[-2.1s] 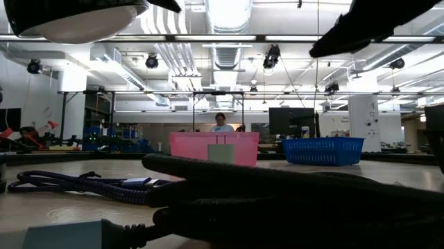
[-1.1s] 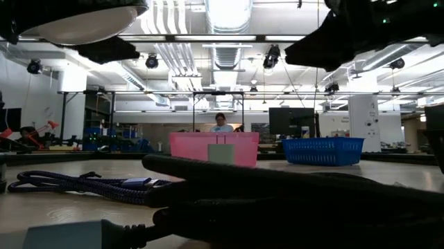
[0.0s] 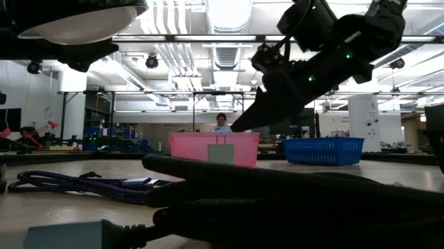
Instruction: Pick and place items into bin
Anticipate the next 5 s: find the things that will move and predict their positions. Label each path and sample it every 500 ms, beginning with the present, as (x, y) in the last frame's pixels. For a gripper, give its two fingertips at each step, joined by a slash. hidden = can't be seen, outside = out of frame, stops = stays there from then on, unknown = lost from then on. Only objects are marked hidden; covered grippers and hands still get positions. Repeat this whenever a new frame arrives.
white wall charger: (221, 156) (221, 156) (221, 156) (221, 156) (221, 155) (246, 139) (330, 96) (430, 73) hidden hidden hidden
robot's right gripper: (230, 130)/(233, 130) (228, 145)/(233, 143) (224, 150)/(229, 147) (215, 158)/(220, 154) (219, 159)/(222, 157) (239, 145)/(242, 147) (328, 89)/(330, 94) outside outside outside outside

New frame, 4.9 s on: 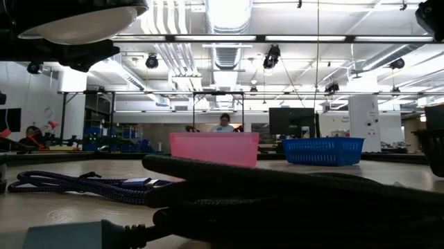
black coiled USB cable: (281, 206) (281, 206) (281, 206) (281, 206) (281, 179) (284, 199) (284, 207) (318, 196) (335, 160) (310, 134) (259, 118)
robot's right gripper: outside (437, 78)/(429, 86) outside (320, 66)/(288, 107) (357, 204)/(313, 195) (331, 146)/(300, 160) (327, 209)/(296, 203) (333, 216)/(313, 212) (371, 197)/(369, 197) (256, 79)/(256, 79) (229, 85)/(230, 85)

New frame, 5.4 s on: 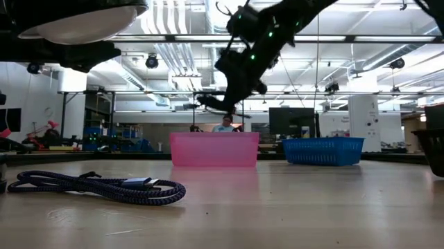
black coiled USB cable: (219, 106) (215, 129) (212, 152) (211, 157) stops
robot's left gripper: (119, 56)/(114, 52) (119, 56)/(114, 52) (119, 56)/(114, 53) (119, 56)/(114, 53) (119, 56)/(114, 53) (119, 56)/(114, 53) (119, 56)/(114, 53) (119, 56)/(114, 52) (118, 28)/(109, 22) (153, 13)/(146, 5) (219, 42)/(216, 36)
robot's right gripper: (223, 106)/(223, 106) (222, 127)/(222, 127) (218, 120)/(222, 121) (214, 84)/(218, 88) (208, 30)/(210, 38) (197, 49)/(202, 64) (201, 70)/(203, 94) (193, 66)/(197, 87) (218, 59)/(220, 64) (272, 27)/(270, 33) outside/(289, 4)

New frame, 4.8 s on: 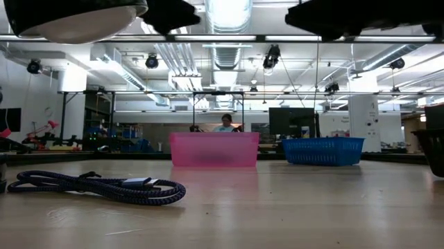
black desk lamp: (76, 19) (76, 19) (76, 19) (76, 19) (76, 19) (73, 20) (66, 21) (58, 24) (52, 25) (49, 26) (46, 27)
robot's left gripper: (201, 20)/(197, 13) (230, 50)/(229, 42) (238, 69)/(236, 58) (231, 99)/(235, 88) (198, 126)/(200, 111) (173, 142)/(160, 126) (178, 166)/(162, 154) (148, 204)/(126, 198) (156, 208)/(138, 207) (157, 218)/(144, 223) (156, 222)/(155, 223)
robot's right gripper: (286, 15)/(282, 20) (307, 9)/(302, 15) (318, 14)/(314, 17) (306, 29)/(305, 30) (297, 46)/(298, 46) (297, 48)/(298, 48) (297, 51)/(298, 50) (297, 52)/(298, 51) stops

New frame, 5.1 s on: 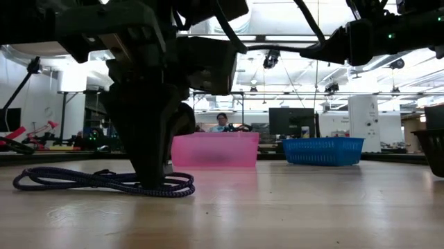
purple braided cable: (105, 182) (150, 139) (195, 97) (207, 107) (218, 118) hidden hidden hidden hidden hidden hidden
black desk lamp: (46, 27) (50, 27) (55, 26) stops
robot's left gripper: (158, 220)/(157, 220) (198, 151)/(198, 150) (227, 87)/(227, 87) (241, 76)/(241, 76) (234, 109)/(234, 109) (234, 109)/(236, 110) (238, 53)/(240, 51) (180, 12)/(178, 7) (124, 23)/(119, 17) (107, 43)/(102, 39) (108, 58)/(107, 58)
robot's right gripper: (297, 54)/(298, 54) (297, 55)/(298, 55) (298, 57)/(298, 56) (298, 57)/(298, 56) (298, 58)/(298, 57) (298, 60)/(299, 59) (298, 60)/(299, 59) (299, 63)/(299, 63) (299, 64)/(299, 64) (299, 67)/(300, 66) (300, 70)/(300, 71)

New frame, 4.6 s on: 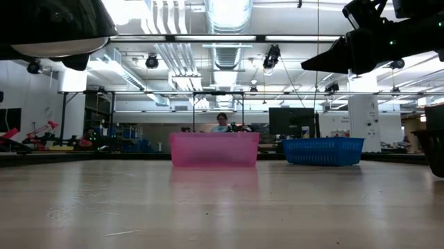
robot's left gripper: (109, 45)/(105, 42) (108, 59)/(108, 59) (108, 58)/(108, 58) (108, 58)/(108, 58) (108, 60)/(108, 60) (104, 59)/(103, 59) (103, 62)/(103, 62) stops
robot's right gripper: (299, 67)/(300, 66) (300, 66)/(299, 68) (320, 81)/(320, 81) (329, 64)/(329, 64) (341, 76)/(341, 76) (347, 58)/(347, 58) (351, 59)/(351, 59) stops

